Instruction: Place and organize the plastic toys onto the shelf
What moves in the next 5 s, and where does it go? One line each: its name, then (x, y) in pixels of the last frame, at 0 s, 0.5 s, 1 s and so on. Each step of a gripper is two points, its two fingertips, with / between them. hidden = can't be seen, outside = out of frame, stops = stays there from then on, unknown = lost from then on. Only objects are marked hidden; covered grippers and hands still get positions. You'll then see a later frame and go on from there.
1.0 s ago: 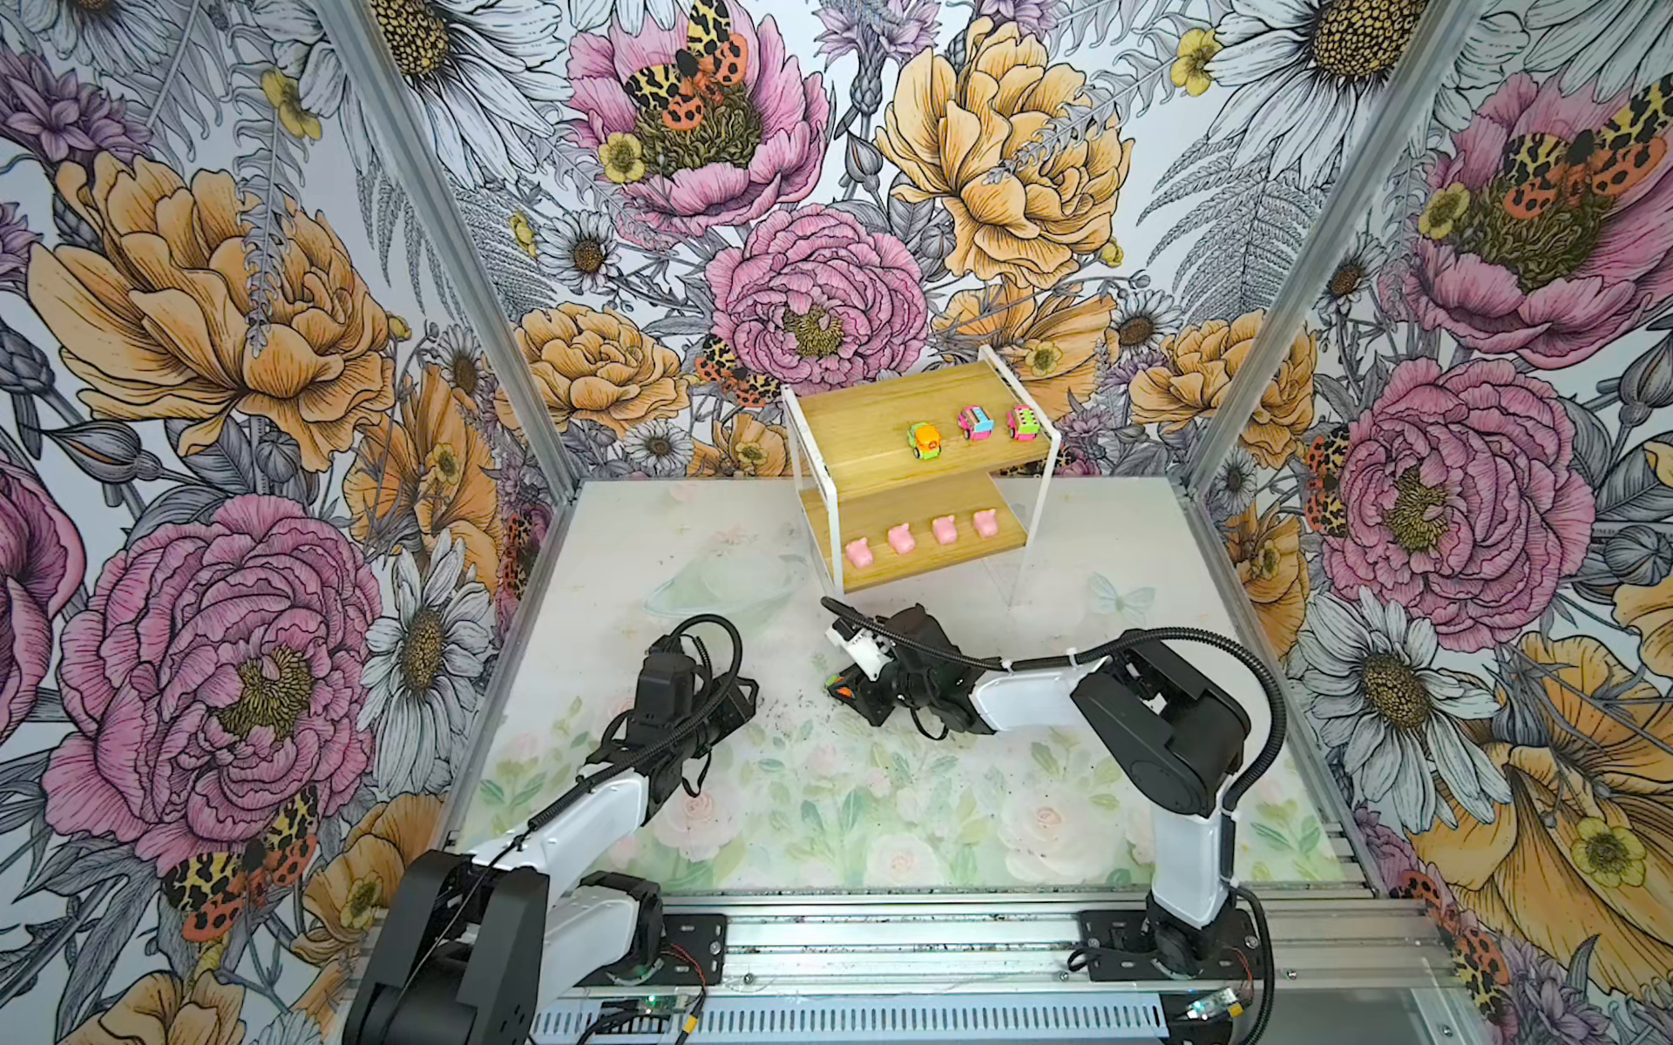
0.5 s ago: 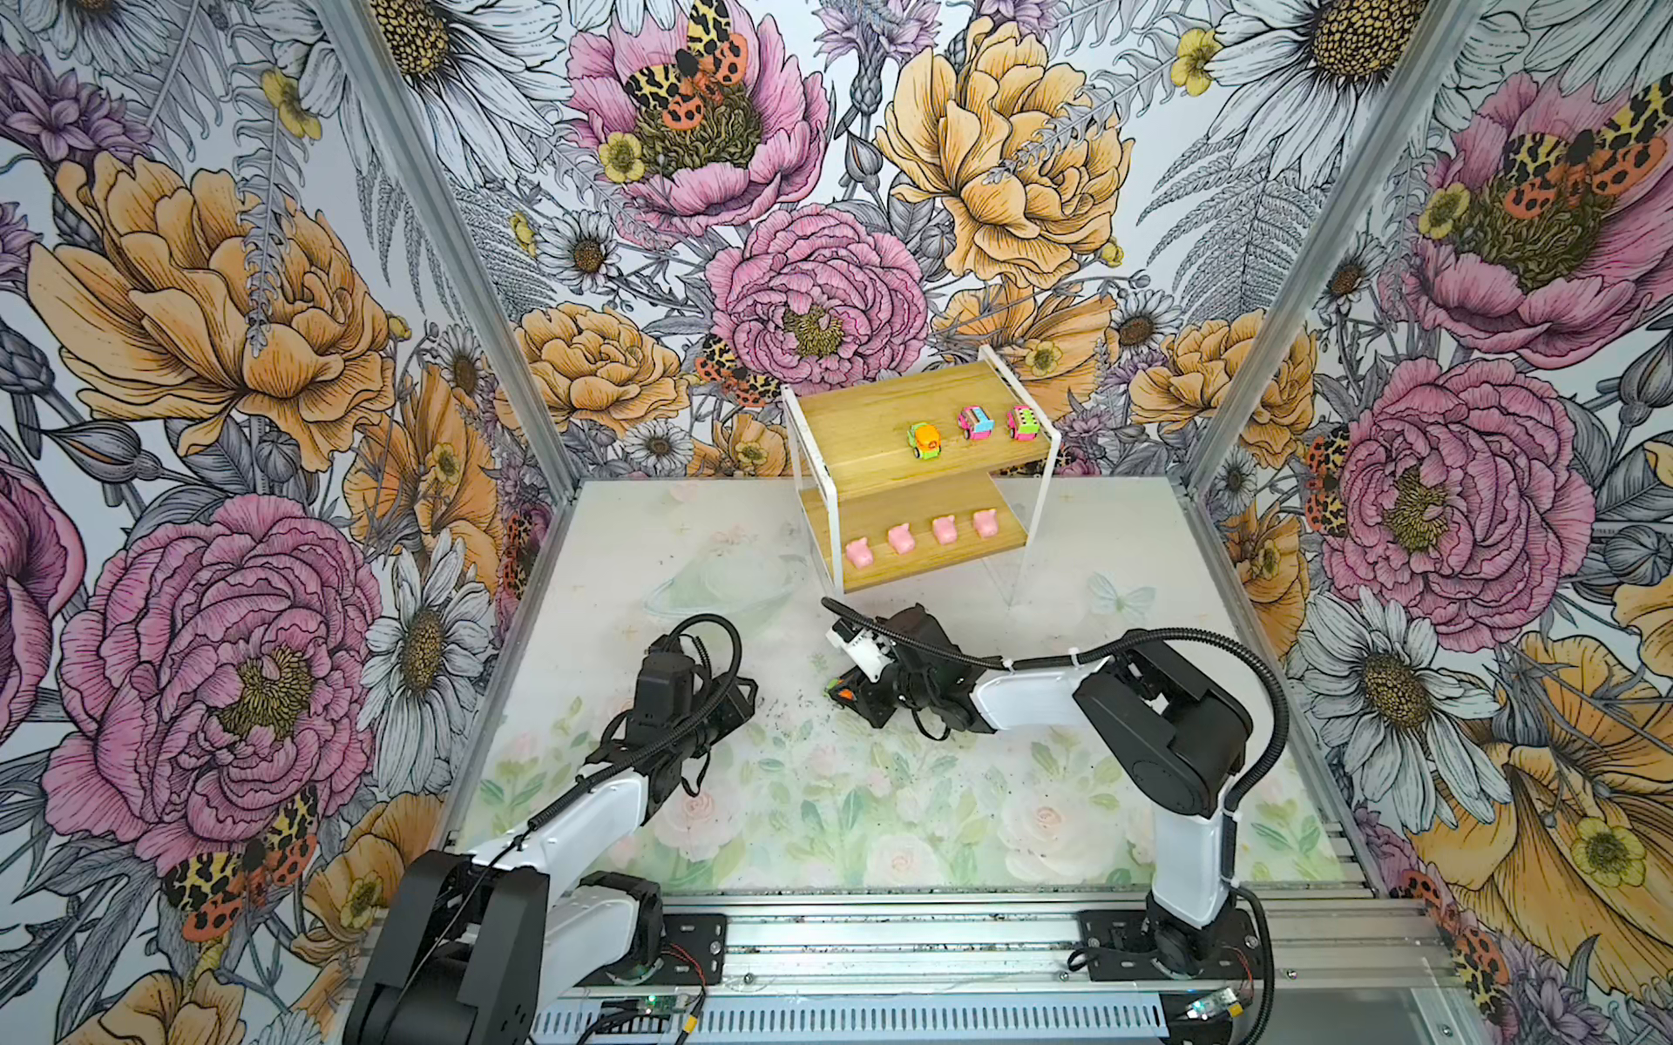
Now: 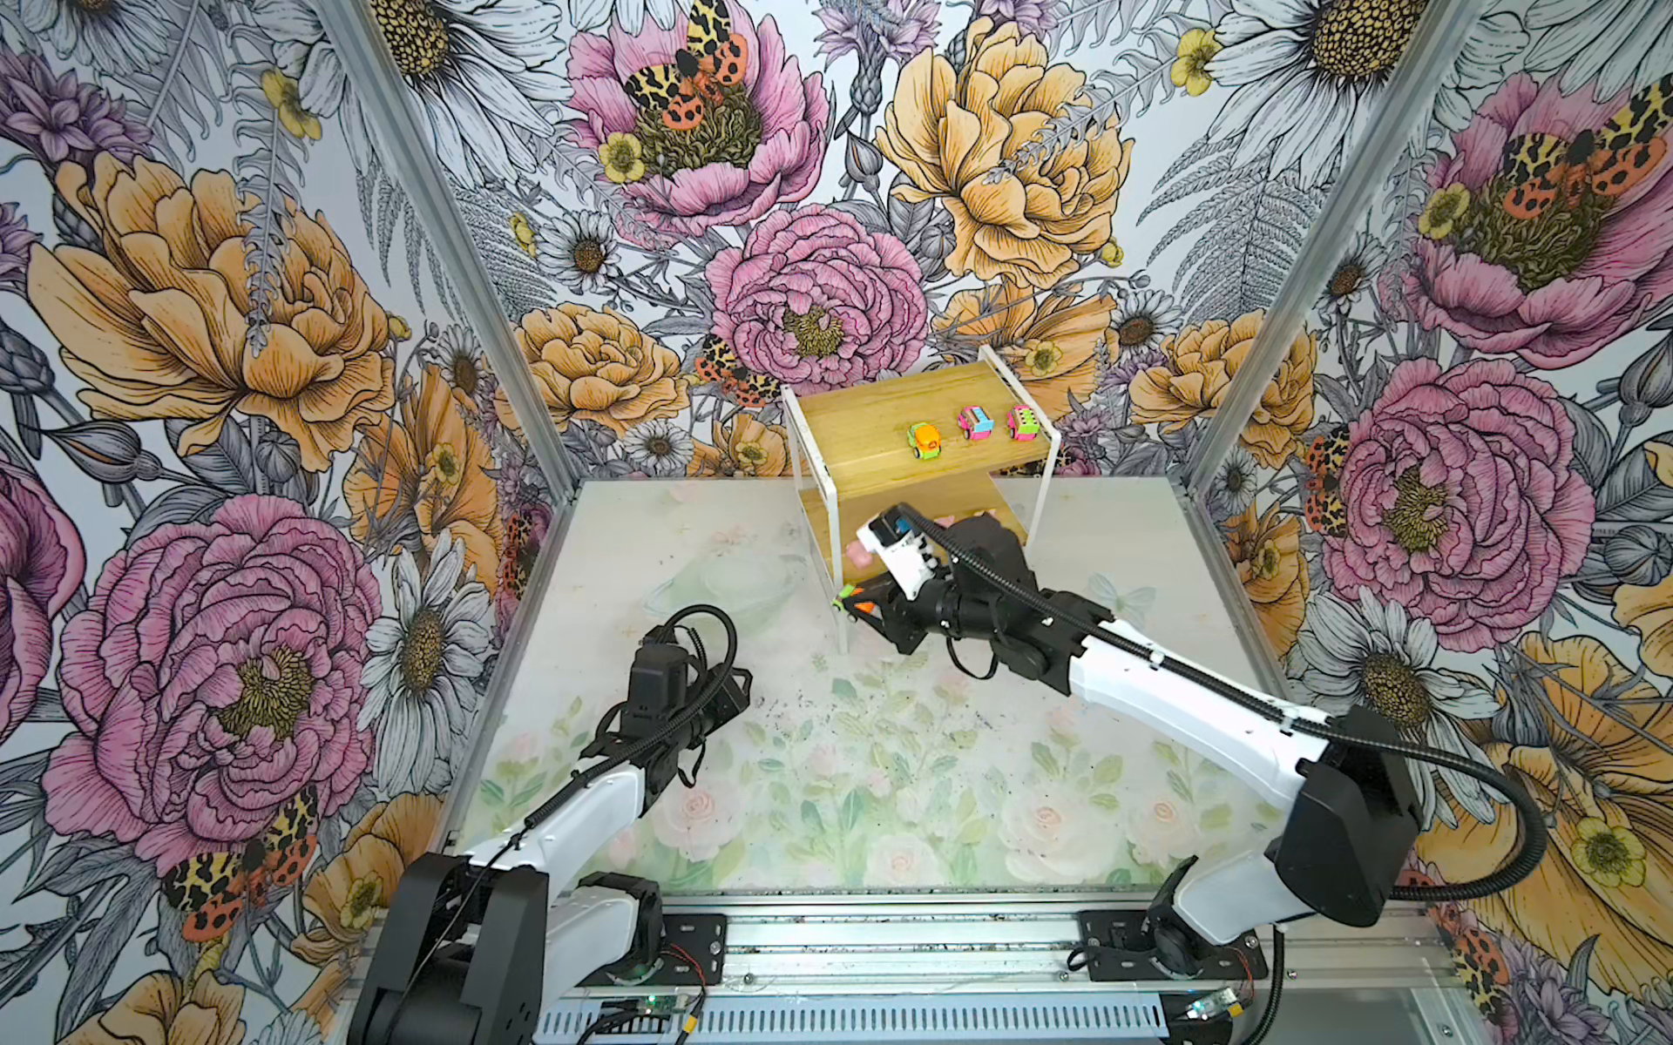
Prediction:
orange and green toy car: (860, 603) (894, 455) hidden hidden hidden hidden hidden (850, 442) stops
left gripper: (737, 674)/(750, 692) (732, 665)/(745, 686) (732, 658)/(745, 679) (732, 658)/(745, 679) (732, 658)/(745, 679) (729, 661)/(742, 682) (727, 661)/(740, 682) (729, 651)/(742, 671) (696, 594)/(717, 615) (653, 602)/(685, 606) (659, 605)/(694, 606)
right gripper: (857, 617)/(844, 596) (886, 467)/(873, 444) (870, 455)/(860, 432) (852, 460)/(844, 436) (852, 460)/(844, 436) (852, 460)/(844, 436) (844, 468)/(839, 436) (855, 462)/(847, 428) (1061, 547)/(1059, 514) (1101, 663)/(1103, 631) (1080, 647)/(1081, 613)

